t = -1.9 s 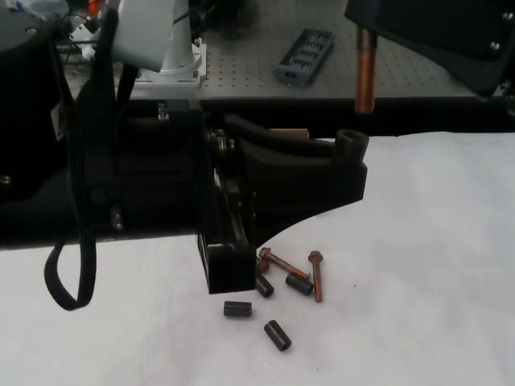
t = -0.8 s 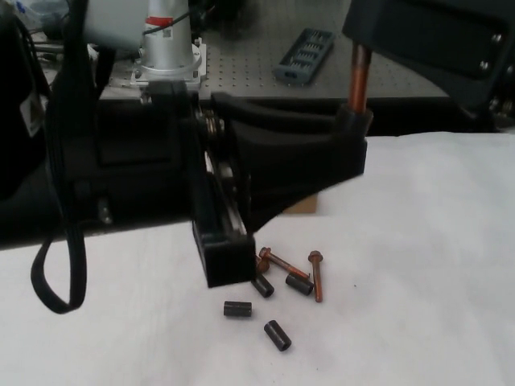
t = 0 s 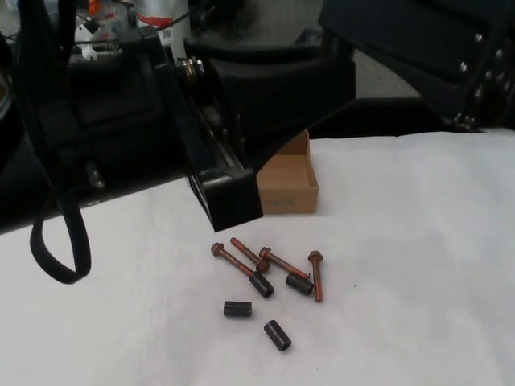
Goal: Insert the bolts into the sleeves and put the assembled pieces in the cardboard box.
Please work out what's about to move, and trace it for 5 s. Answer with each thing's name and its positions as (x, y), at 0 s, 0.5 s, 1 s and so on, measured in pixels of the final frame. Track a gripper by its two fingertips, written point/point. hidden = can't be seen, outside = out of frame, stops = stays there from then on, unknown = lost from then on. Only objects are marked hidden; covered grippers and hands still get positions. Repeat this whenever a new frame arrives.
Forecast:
copper-coloured bolt: hidden hidden hidden hidden (294, 95) (283, 100) (270, 110) (252, 140) (241, 158) hidden (255, 179)
black sleeve: (336, 53) (332, 61) (319, 73) (306, 84) (294, 92) (284, 93) (272, 101) (254, 131) (243, 149) hidden (255, 176)
left gripper: (352, 79)/(336, 58) (348, 84)/(333, 63) (333, 95)/(318, 77) (317, 106)/(302, 92) (304, 109)/(288, 99) (292, 100)/(278, 94) (279, 100)/(265, 96) (260, 131)/(247, 128) (248, 159)/(235, 156) (249, 169)/(234, 167) (254, 156)/(233, 154)
right gripper: (323, 11)/(338, 0) (314, 23)/(328, 2) outside outside outside outside outside outside outside outside outside

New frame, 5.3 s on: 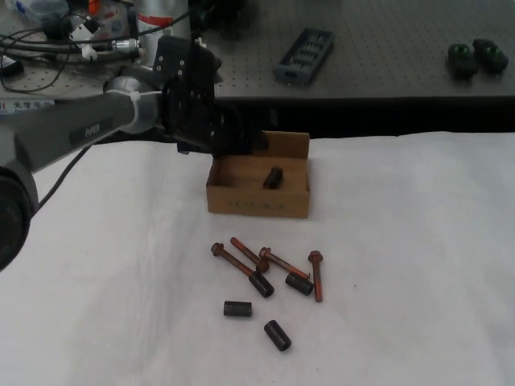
copper-coloured bolt: (272, 181) (293, 186) stops
black sleeve: (273, 179) (295, 185) stops
left gripper: (257, 146)/(234, 143) (259, 113)/(241, 103) (251, 257)/(248, 234) (245, 312)/(245, 286) (252, 301)/(251, 277) (246, 312)/(246, 289) (242, 324)/(242, 301) (243, 324)/(244, 304) (246, 322)/(246, 303) stops

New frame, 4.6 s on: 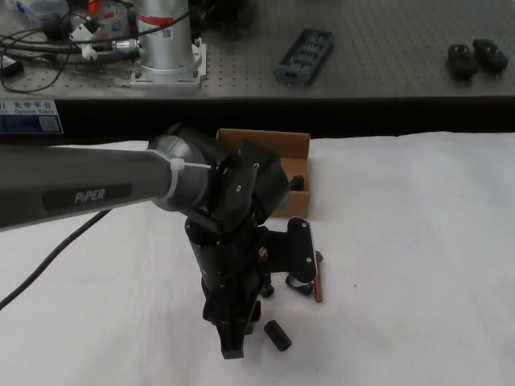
black sleeve: (247, 310) (245, 314) (244, 317) hidden hidden (209, 252) (201, 272) (198, 279) (200, 273) stops
left gripper: (250, 318)/(249, 300) (249, 323)/(248, 304) (250, 322)/(247, 304) (263, 291)/(254, 277) (245, 187)/(239, 170) (221, 261)/(212, 243) (214, 282)/(206, 263) (212, 290)/(204, 271) (213, 284)/(206, 265) stops
right gripper: outside outside outside outside (427, 184)/(435, 157) (357, 220)/(356, 183) (325, 232)/(341, 220) (308, 246)/(334, 247) (307, 260)/(333, 260) (299, 262)/(324, 260) (298, 264)/(318, 263)

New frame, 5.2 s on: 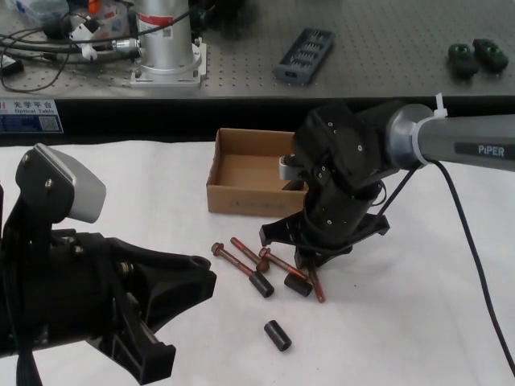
black sleeve: (200, 273) (200, 273) (204, 278) (230, 277) (261, 275) (292, 273) (301, 262) (299, 243) (298, 235) stops
copper-coloured bolt: (314, 278) (315, 277) (317, 190) (314, 164) (308, 157) (303, 151) (298, 170) (301, 182) (302, 183) (300, 183) (297, 183)
left gripper: (213, 284)/(206, 265) (213, 284)/(206, 265) (217, 290)/(211, 269) (243, 290)/(238, 268) (273, 289)/(269, 265) (304, 288)/(300, 263) (312, 279)/(308, 252) (311, 261)/(307, 233) (310, 253)/(306, 225) stops
right gripper: (300, 265)/(317, 264) (301, 265)/(318, 262) (303, 173)/(322, 172) (300, 141)/(318, 133) (295, 130)/(311, 113) (290, 119)/(305, 93) (285, 138)/(297, 108) (288, 150)/(299, 118) (289, 151)/(301, 119) (286, 151)/(298, 120) (283, 151)/(295, 121)

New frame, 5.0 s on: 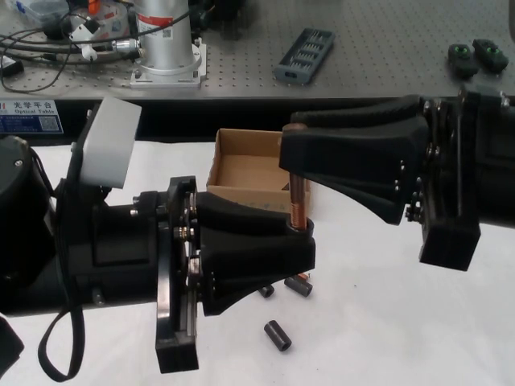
black sleeve: (299, 237) (301, 224) (294, 207) (285, 179) (276, 121) (286, 116) (293, 113) (284, 131) (281, 164) (285, 161) (283, 172)
copper-coloured bolt: (297, 183) (301, 204) (294, 220) (285, 193) (273, 136) (285, 129) (291, 124) (282, 140) (279, 171) (283, 170) (281, 177)
left gripper: (312, 253)/(307, 226) (315, 240)/(309, 213) (311, 219)/(302, 194) (303, 185)/(292, 166) (291, 123)/(275, 110) (298, 117)/(281, 111) (302, 113)/(285, 110) (291, 132)/(277, 129) (288, 167)/(274, 163) (292, 162)/(277, 158) (294, 166)/(274, 163)
right gripper: (283, 151)/(295, 121) (293, 177)/(303, 143) (294, 196)/(309, 156) (323, 146)/(344, 113) (413, 140)/(425, 121) (419, 158)/(428, 142) (438, 179)/(445, 165) outside outside outside outside

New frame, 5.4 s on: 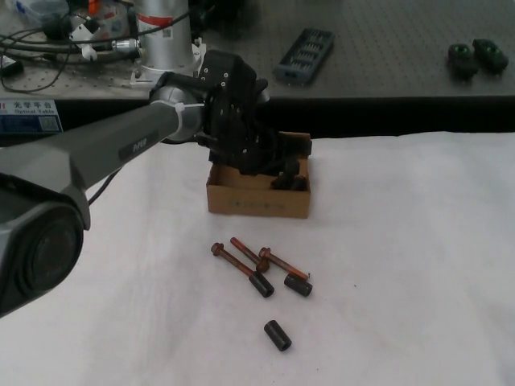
black sleeve: (262, 284) (262, 284) (262, 284) (262, 284) (262, 284) (262, 284) (262, 284) (262, 284) (260, 274) (257, 262) (255, 253)
left gripper: (295, 170)/(272, 166) (293, 95)/(270, 93) (285, 151)/(264, 151) (275, 240)/(257, 242) (281, 266)/(264, 270) (285, 249)/(247, 264) (280, 259)/(242, 277) (276, 265)/(244, 279) (272, 260)/(245, 272) (267, 254)/(246, 262) (264, 249)/(247, 255)

